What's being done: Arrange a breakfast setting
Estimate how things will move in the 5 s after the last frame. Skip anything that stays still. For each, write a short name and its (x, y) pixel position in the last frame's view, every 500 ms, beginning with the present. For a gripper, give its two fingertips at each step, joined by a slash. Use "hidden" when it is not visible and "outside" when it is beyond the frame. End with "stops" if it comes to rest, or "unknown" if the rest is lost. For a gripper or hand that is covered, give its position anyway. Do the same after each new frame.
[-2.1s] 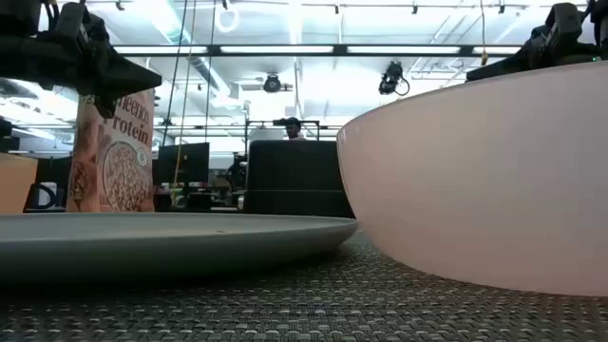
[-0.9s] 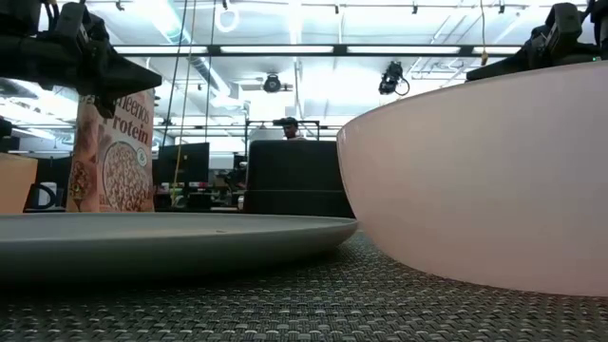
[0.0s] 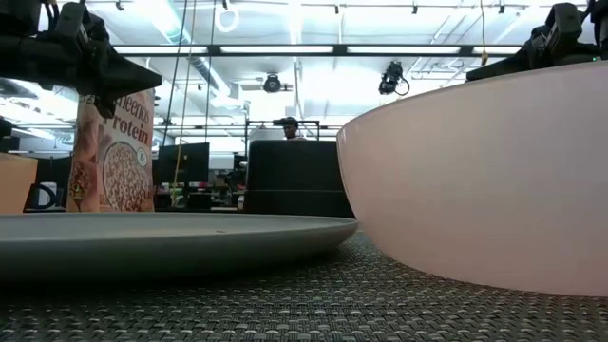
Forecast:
robot's left gripper: (162, 82)/(162, 80) (162, 75)/(162, 72) (161, 49)/(160, 45) outside (73, 69)/(77, 60) (71, 65)/(84, 46) (69, 13)/(79, 3) (61, 64)/(86, 51) (51, 100)/(85, 101) (62, 122)/(101, 121) (80, 108)/(119, 105)
robot's right gripper: (465, 78)/(463, 86) (465, 78)/(463, 86) (465, 78)/(463, 86) (479, 42)/(479, 50) (491, 20)/(488, 30) (484, 26)/(481, 36) (468, 31)/(467, 40) (467, 30)/(465, 39) outside outside outside

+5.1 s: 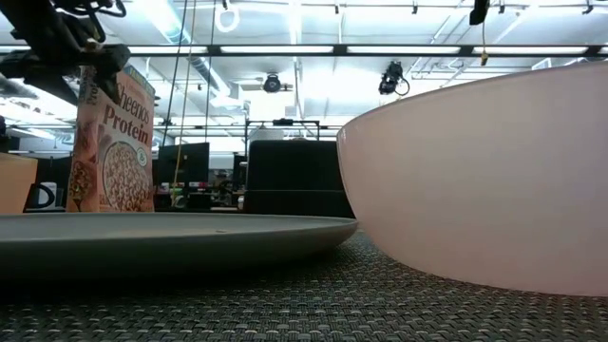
orange Cheerios Protein cereal box: (114, 139) (114, 139) (116, 139) (117, 139) (116, 139) (115, 139) (121, 130) (148, 84) (204, 23) (249, 0) (250, 0)
robot's left gripper: (82, 104)/(121, 102) (93, 112)/(128, 111) (94, 144)/(126, 142) (90, 137)/(123, 137) (83, 154)/(116, 155) (91, 154)/(110, 154) (107, 146)/(108, 146) (132, 100)/(132, 100) (181, 4)/(181, 3) outside outside
robot's right gripper: outside outside outside outside outside outside outside outside outside outside/(420, 1) (423, 9)/(424, 18)

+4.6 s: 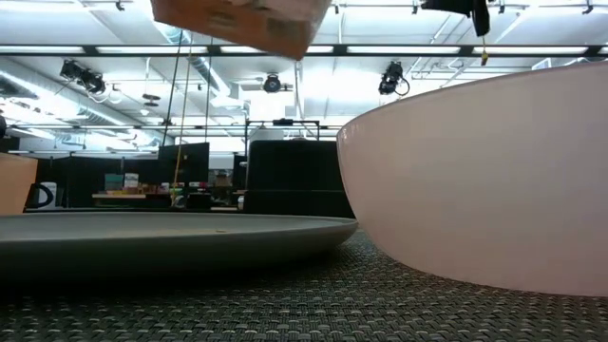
orange Cheerios Protein cereal box: (255, 0) (249, 0) (217, 0) (216, 21) (215, 43) (241, 74) (241, 79) (239, 82) (247, 75) (280, 60) (294, 57)
robot's left gripper: outside outside outside outside outside (162, 21)/(161, 20) (169, 29)/(168, 28) (159, 27)/(158, 26) (166, 22)/(165, 21) (192, 11)/(192, 10) (207, 2)/outside
robot's right gripper: (420, 1)/(421, 9) (425, 10)/(425, 20) outside outside outside outside outside outside outside outside outside

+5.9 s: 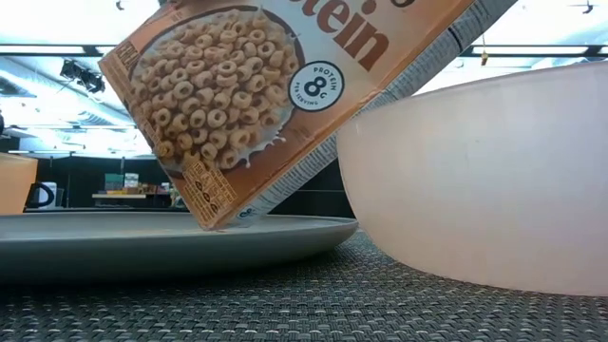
orange Cheerios Protein cereal box: (319, 52) (326, 57) (324, 56) (326, 56) (327, 57) (327, 53) (326, 48) (321, 36) (312, 30) (302, 38) (293, 28)
robot's left gripper: (200, 8)/outside (129, 92)/(112, 58) (125, 125)/(90, 83) (150, 134)/(110, 93) (165, 116)/(118, 85) (178, 109)/(136, 74) (188, 110)/(151, 75) (186, 98)/(162, 72) (180, 72)/(155, 42) (164, 29)/outside outside

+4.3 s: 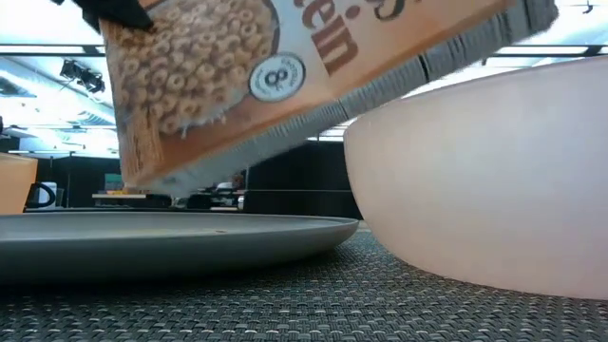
orange Cheerios Protein cereal box: (306, 42) (297, 32) (288, 22) (279, 15) (273, 16) (284, 23) (288, 25) (294, 14) (300, 4) (305, 0) (303, 0)
robot's left gripper: (174, 51)/(151, 23) (153, 10)/outside outside outside outside outside outside outside outside outside outside

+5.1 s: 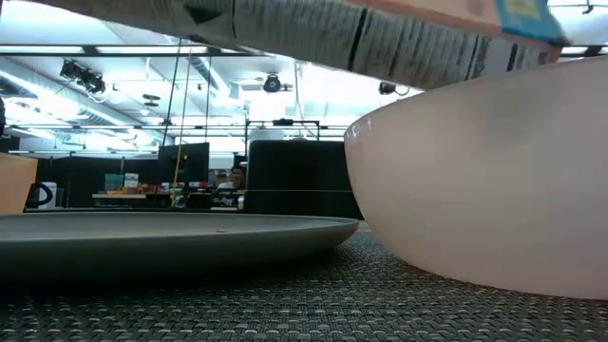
orange Cheerios Protein cereal box: (300, 0) (285, 0) (289, 0) (298, 0) (301, 0) (289, 0) (278, 0) (284, 0) (291, 0) stops

